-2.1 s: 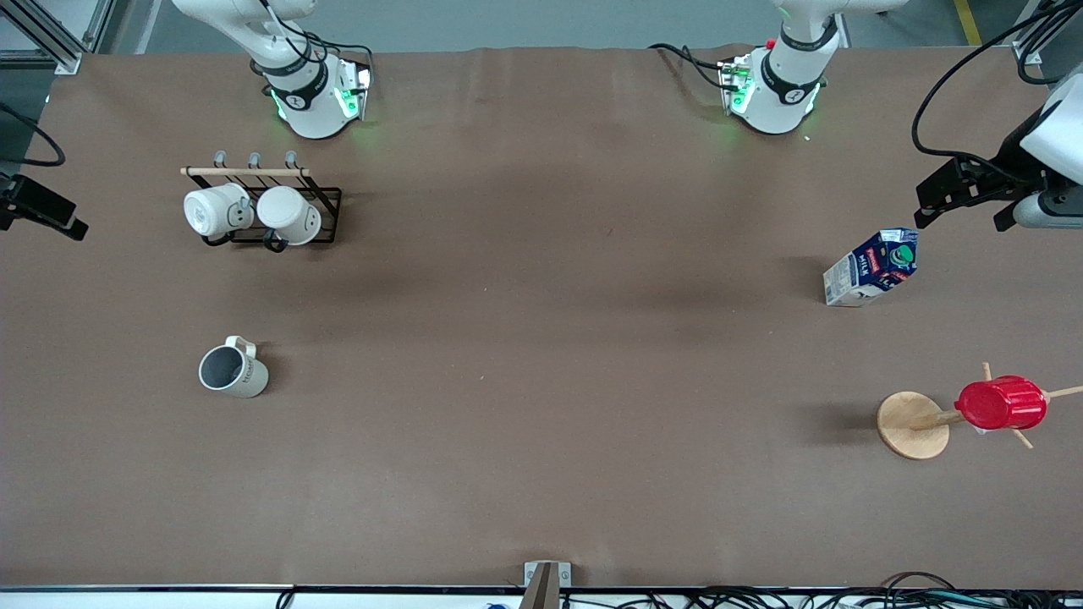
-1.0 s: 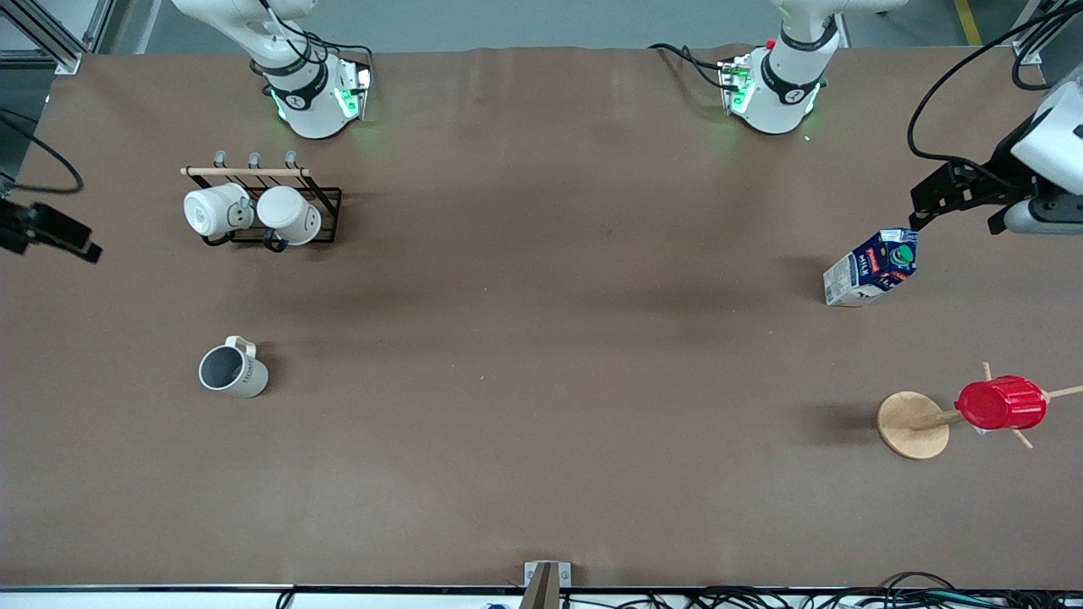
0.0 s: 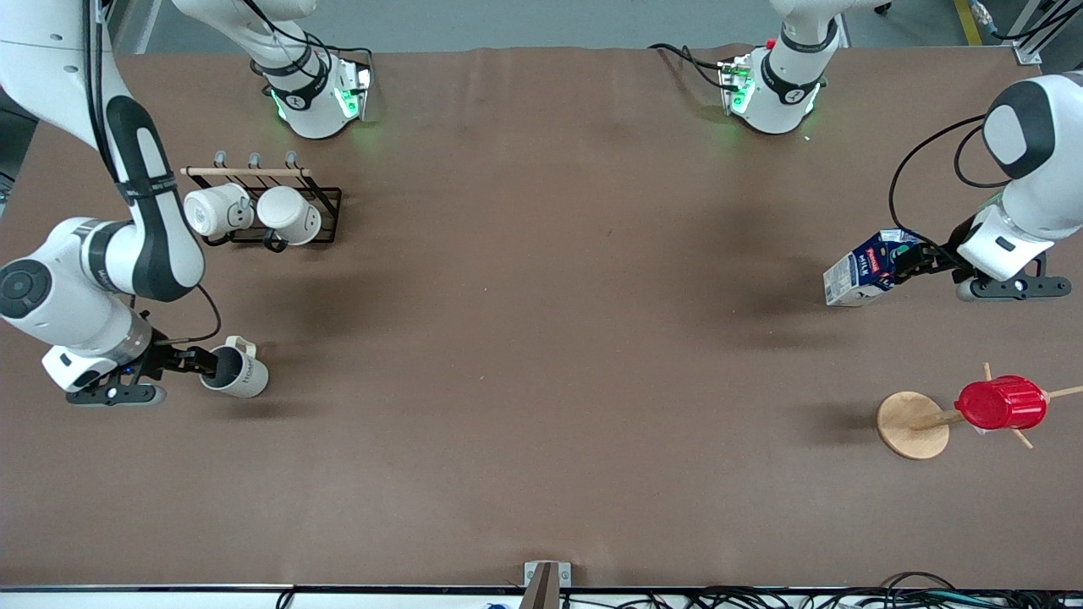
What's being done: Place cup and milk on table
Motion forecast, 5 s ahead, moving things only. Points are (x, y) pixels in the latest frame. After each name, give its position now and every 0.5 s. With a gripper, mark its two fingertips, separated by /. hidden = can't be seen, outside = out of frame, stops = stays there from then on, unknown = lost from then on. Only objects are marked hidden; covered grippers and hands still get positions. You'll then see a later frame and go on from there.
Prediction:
grey mug: (233, 369) (236, 368) (285, 358) (334, 348) (395, 337) (482, 327) (535, 321) stops
blue and white milk carton: (870, 269) (870, 269) (870, 270) (870, 271) (872, 278) (871, 304) (836, 330) (757, 341) (680, 337) (619, 330) (604, 322)
robot's left gripper: (899, 279)/(953, 278) (883, 271)/(932, 269) (879, 261)/(926, 258) (872, 253)/(911, 251) (885, 261)/(905, 260) (898, 283)/(905, 283) (857, 311)/(864, 312) (774, 323)/(781, 324) (688, 319)/(694, 319) (627, 307)/(633, 307) (612, 303)/(618, 304)
robot's right gripper: (159, 375)/(209, 373) (183, 378)/(221, 377) (208, 378)/(212, 378) (232, 373)/(234, 372) (371, 342)/(374, 342) (465, 335)/(468, 334) (517, 322)/(519, 322) (522, 320)/(529, 319) (501, 333)/(533, 332) (303, 342)/(363, 357) (85, 304)/(151, 322)

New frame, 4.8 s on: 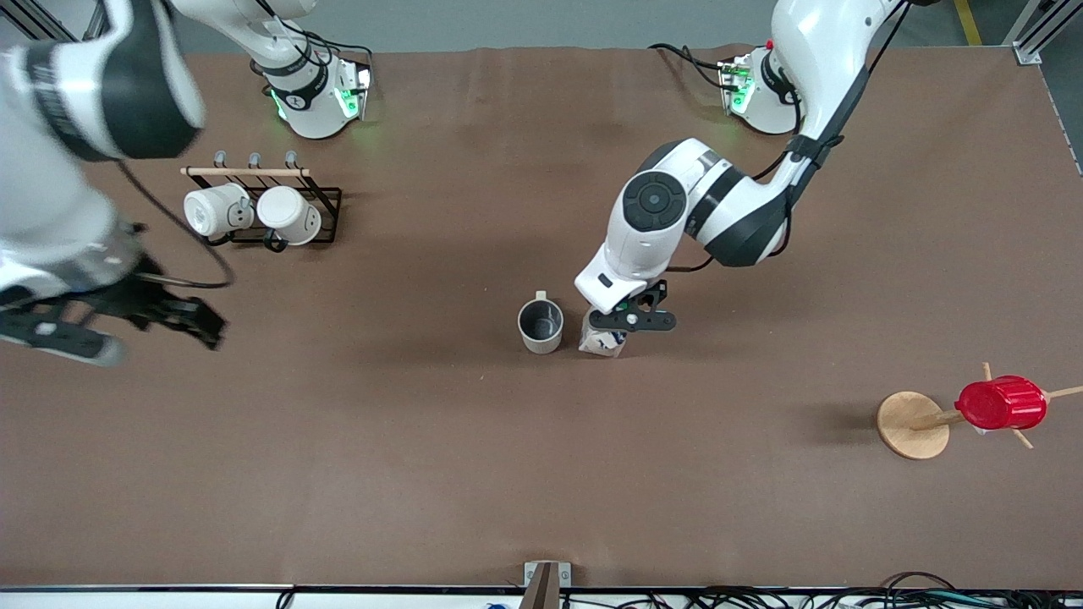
robot's left gripper: (616, 304)/(622, 304) (607, 303)/(613, 304) (599, 306)/(629, 306) (601, 308)/(653, 307) (654, 318)/(711, 313) (736, 298)/(797, 297) (804, 271)/(870, 272) (848, 269)/(917, 269) (904, 261)/(974, 261) (892, 234)/(964, 238) (877, 226)/(947, 231)
robot's right gripper: (149, 325)/(213, 343) (18, 250)/(89, 264) (8, 237)/(79, 250) (4, 236)/(75, 250) (9, 237)/(80, 250) outside/(67, 228) stops

